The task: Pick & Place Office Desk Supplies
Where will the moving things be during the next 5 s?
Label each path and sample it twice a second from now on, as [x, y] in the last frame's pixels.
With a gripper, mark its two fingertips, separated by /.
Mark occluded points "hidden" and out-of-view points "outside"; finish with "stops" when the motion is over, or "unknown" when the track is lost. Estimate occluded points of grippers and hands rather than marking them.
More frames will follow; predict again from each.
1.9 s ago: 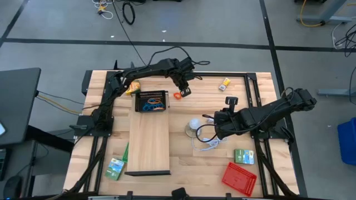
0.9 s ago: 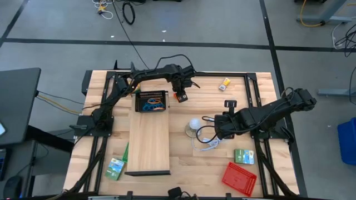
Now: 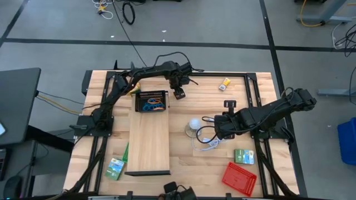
orange rubber band bundle: [177, 96] [177, 96] [177, 96] [178, 97] [179, 96] [181, 90] [165, 95] [136, 106] [112, 117] [105, 124] [106, 129]
robot's left gripper: [177, 90]/[179, 95] [176, 91]/[177, 94] [174, 91]/[175, 93] [172, 92]/[172, 92] [181, 90]/[181, 90] [187, 84]/[187, 84] [168, 88]/[168, 88] [138, 103]/[138, 103] [113, 113]/[113, 113] [108, 118]/[107, 118] [111, 128]/[111, 128]
robot's right gripper: [222, 117]/[222, 116] [222, 117]/[222, 117] [221, 118]/[221, 117] [220, 118]/[220, 118] [220, 118]/[220, 118] [217, 119]/[217, 119] [209, 124]/[209, 124] [201, 125]/[201, 125] [197, 123]/[197, 123] stops

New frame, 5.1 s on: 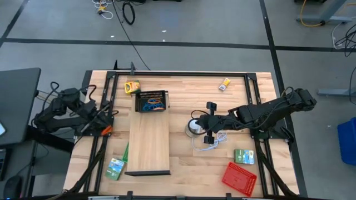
orange rubber band bundle: [107, 130] [112, 129] [116, 131] [118, 142] hidden hidden [128, 156] [128, 156] [128, 156] hidden hidden
robot's left gripper: [111, 127]/[111, 127] [117, 127]/[117, 127] [118, 129]/[118, 129] [120, 140]/[120, 140] [128, 149]/[128, 149] [132, 149]/[131, 152] [127, 145]/[127, 152] [125, 139]/[127, 146] [128, 140]/[131, 146] [123, 144]/[127, 150] [124, 147]/[127, 151]

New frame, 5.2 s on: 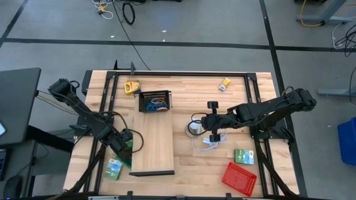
orange rubber band bundle: hidden hidden hidden hidden hidden hidden hidden [111, 144] [120, 138] [132, 131] [142, 128]
green plastic basket: [131, 156] [125, 161] [123, 161] [120, 162] [114, 161] [110, 159] [107, 159] [110, 152] [125, 141] [139, 135] [149, 132]
green and blue box: [113, 169] [108, 171] [107, 172] [106, 174] [106, 180] [106, 184] stops
robot's left gripper: [125, 149]/[125, 150] [121, 150]/[121, 150] [116, 150]/[116, 150] [115, 153]/[115, 153] [109, 147]/[109, 148] [108, 147]/[108, 148] [108, 146]/[108, 146] [106, 138]/[106, 138] [121, 129]/[121, 129] [137, 128]/[137, 128] [145, 123]/[146, 123]

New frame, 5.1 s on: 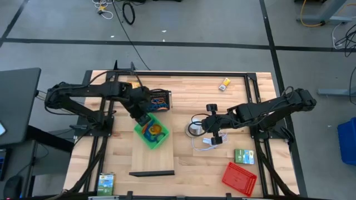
green plastic basket: [151, 131] [153, 128] [154, 130] [154, 130] [154, 130] [154, 130] [154, 127] [153, 125] stops
robot's left gripper: [145, 123]/[146, 124] [143, 118]/[144, 120] [141, 120]/[142, 124] [138, 110]/[139, 115] [142, 106]/[142, 112] [140, 111]/[140, 117] stops
robot's right gripper: [202, 126]/[202, 126] [202, 126]/[202, 126] [202, 126]/[201, 126] [192, 147]/[192, 147] [172, 148]/[172, 148] [168, 139]/[168, 139] [169, 131]/[169, 131] [170, 123]/[170, 123] [171, 146]/[171, 146] [163, 143]/[163, 143] [163, 138]/[163, 138]

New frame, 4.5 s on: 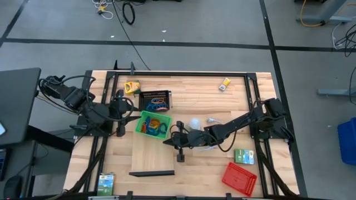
robot's left gripper: [140, 110]/[141, 117] [140, 110]/[141, 117] [140, 110]/[141, 117] [140, 110]/[141, 117] [140, 110]/[140, 117] [140, 110]/[140, 117] [140, 110]/[140, 117] [149, 124]/[148, 131] [160, 133]/[159, 140] [162, 129]/[161, 136] [163, 126]/[163, 133]
robot's right gripper: [163, 143]/[163, 143] [163, 138]/[163, 138] [164, 136]/[164, 136] [159, 142]/[159, 142] [158, 135]/[158, 135] [160, 132]/[160, 132] [165, 140]/[165, 140] [181, 140]/[181, 140] [217, 142]/[217, 141] [242, 155]/[242, 151] [230, 174]/[230, 174]

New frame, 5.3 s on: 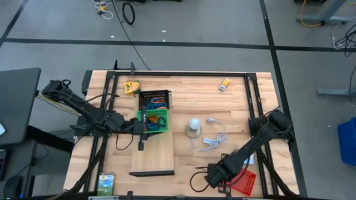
green and blue box: [244, 157] [244, 157] [244, 157] [244, 157] [244, 157] [244, 157] [244, 157] [240, 154] [229, 147] stops
red plastic basket: [238, 178] [222, 171] [215, 166] stops
robot's right gripper: [226, 178]/[226, 178] [209, 169]/[209, 169] [204, 154]/[204, 154] [223, 155]/[223, 151] [245, 161]/[246, 150] [244, 170]/[246, 159] [245, 162]/[245, 161] [241, 163]/[241, 163] [229, 152]/[229, 152] [233, 153]/[233, 153] [233, 157]/[235, 150]

